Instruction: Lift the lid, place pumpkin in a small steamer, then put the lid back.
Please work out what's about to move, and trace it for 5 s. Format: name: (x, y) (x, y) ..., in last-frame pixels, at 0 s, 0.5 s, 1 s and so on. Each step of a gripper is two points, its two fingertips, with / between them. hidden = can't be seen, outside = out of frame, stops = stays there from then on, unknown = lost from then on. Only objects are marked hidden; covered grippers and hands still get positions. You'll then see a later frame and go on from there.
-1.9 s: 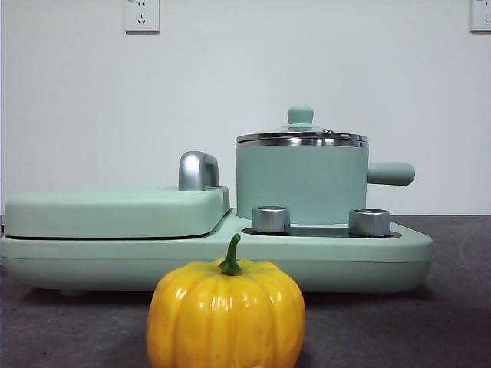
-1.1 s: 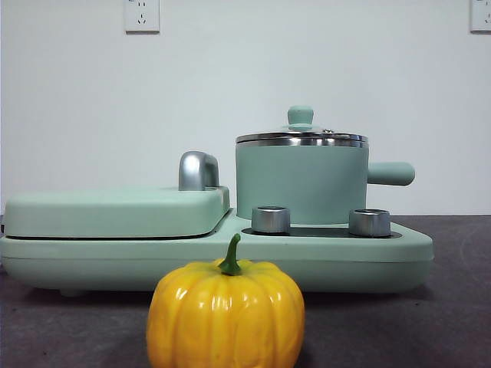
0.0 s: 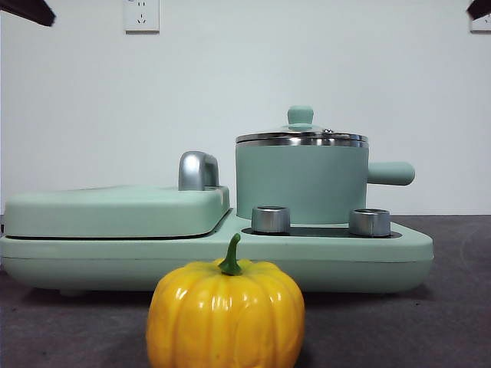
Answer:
glass lid with green knob: (302, 131) (302, 131) (302, 131) (302, 131) (302, 131) (302, 131) (302, 131) (302, 130) (301, 127) (290, 77) (218, 39)
left gripper: (51, 23)/(54, 18) (67, 13)/(80, 10) (123, 11)/(140, 5) (207, 41)/(230, 31) (264, 80)/(288, 71) (291, 101)/(317, 94) (288, 120)/(319, 114) (290, 120)/(317, 117) (290, 117)/(316, 113) (278, 62)/(305, 57) (203, 26)/(231, 17)
right gripper: (468, 13)/(473, 18) (453, 25)/(459, 30) (453, 25)/(459, 30) (453, 25)/(459, 30) (453, 25)/(459, 30) (453, 25)/(459, 30) (453, 25)/(459, 30) (453, 25)/(459, 30) (453, 25)/(459, 30) (453, 24)/(458, 30) (436, 19)/(442, 24)

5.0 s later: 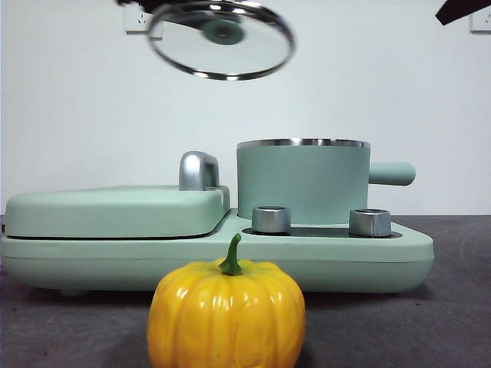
glass lid with green knob: (222, 39) (134, 40) (59, 35) (44, 31) (44, 31) (44, 31) (43, 31) (42, 31) (42, 31) (44, 34) (44, 36)
small yellow pumpkin: (226, 316) (226, 316) (226, 316) (226, 316) (226, 316) (225, 316) (232, 308) (312, 232) (360, 99) (364, 43) (335, 74)
left gripper: (206, 26)/(235, 17) (117, 20)/(144, 12) (39, 11)/(66, 4) (22, 7)/(50, 0) (22, 7)/(50, 0) (22, 7)/(50, 0) (21, 7)/(48, 0) (20, 7)/(48, 0) (20, 7)/(48, 0) (22, 10)/(49, 2) (22, 12)/(50, 4)
right gripper: (438, 18)/(443, 23) (387, 42)/(398, 47) (327, 88)/(343, 93) (272, 183)/(287, 177) (236, 247)/(256, 232) (211, 302)/(254, 273) (221, 331)/(274, 292) (295, 225)/(347, 201) (336, 78)/(401, 81) (338, 23)/(401, 36) (310, 61)/(367, 66)

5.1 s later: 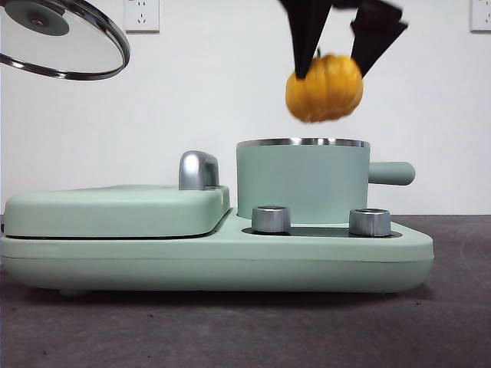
glass lid with green knob: (44, 36) (44, 36) (44, 36) (44, 36) (44, 36) (45, 36) (50, 31) (86, 36) (167, 58) (243, 88) (278, 111)
small yellow pumpkin: (325, 87) (295, 143) hidden hidden hidden hidden hidden hidden hidden hidden hidden
left gripper: (22, 12)/(50, 4) (22, 12)/(50, 4) (22, 12)/(50, 4) (22, 12)/(50, 4) (22, 12)/(50, 4) (22, 12)/(50, 4) (28, 8)/(57, 0) (68, 16)/(99, 8) (157, 45)/(186, 35) (230, 74)/(259, 65) (264, 98)/(292, 91)
right gripper: (300, 77)/(355, 79) (272, 136)/(323, 137) (273, 174)/(321, 174) (267, 183)/(312, 184) (267, 152)/(318, 154) (274, 66)/(331, 74) (341, 57)/(407, 67) (447, 78)/(489, 91) (483, 62)/(489, 75) (487, 70)/(489, 84) (489, 74)/(489, 87)

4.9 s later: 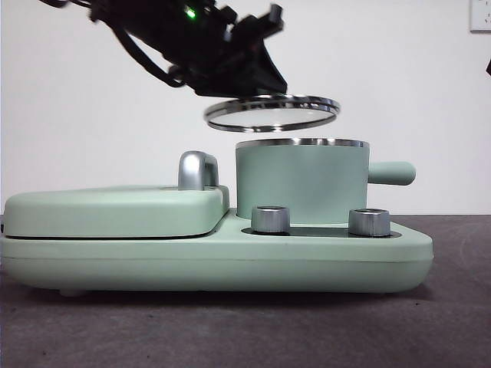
glass lid with green knob: (272, 110) (294, 116) (307, 124) (303, 130) stops
left gripper: (258, 96)/(286, 89) (279, 102)/(308, 97) (294, 111)/(322, 107) (291, 119)/(318, 116) (290, 121)/(317, 119) (270, 113)/(299, 109) (180, 58)/(208, 45) (34, 72)/(66, 54) (0, 27)/(1, 5) outside outside
right gripper: (489, 73)/(489, 87) (489, 76)/(489, 89) (489, 77)/(489, 91) (489, 77)/(489, 91) (489, 77)/(489, 91) (489, 75)/(489, 89) (479, 64)/(489, 79) (385, 86)/(452, 101) (358, 91)/(424, 109) (389, 98)/(400, 102) (388, 92)/(395, 95)

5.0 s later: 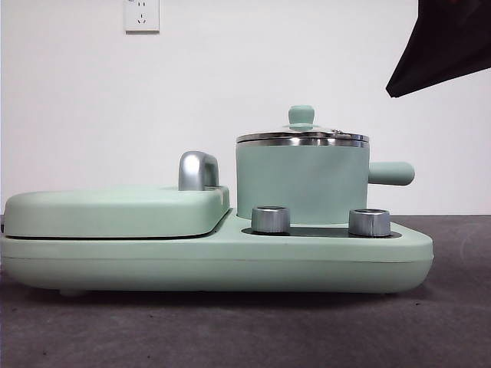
right gripper: (388, 92)/(395, 95) (388, 92)/(395, 95) (388, 92)/(395, 95) (387, 90)/(394, 94) (390, 86)/(397, 89) (403, 65)/(410, 69) outside outside outside outside outside

